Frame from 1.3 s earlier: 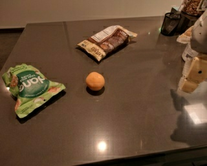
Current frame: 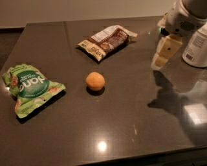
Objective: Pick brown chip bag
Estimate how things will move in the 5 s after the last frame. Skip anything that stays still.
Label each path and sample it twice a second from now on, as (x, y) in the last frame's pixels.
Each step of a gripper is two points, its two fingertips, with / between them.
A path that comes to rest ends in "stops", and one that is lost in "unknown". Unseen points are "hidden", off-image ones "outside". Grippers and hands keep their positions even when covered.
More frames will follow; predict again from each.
brown chip bag: (107, 42) (107, 42) (107, 42) (107, 42) (107, 42) (107, 42) (107, 42) (106, 41) (104, 39) (104, 38) (105, 39)
robot gripper: (155, 68)/(158, 25) (141, 57)/(146, 20) (131, 53)/(136, 20) (123, 52)/(127, 23) (115, 52)/(118, 25) (112, 55)/(112, 29) (110, 56)/(108, 31) (108, 54)/(107, 34) (107, 51)/(107, 38) (108, 48)/(107, 42) (110, 48)/(110, 43)

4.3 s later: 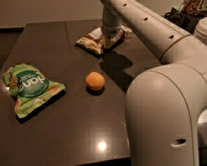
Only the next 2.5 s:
brown chip bag: (103, 38) (105, 39) (107, 39) (110, 37) (111, 34) (110, 24)
robot gripper: (107, 48)/(106, 41) (109, 48)/(109, 43) (112, 45)/(112, 41) (113, 34)/(112, 30) (113, 20)/(111, 17) (112, 8)/(110, 5)

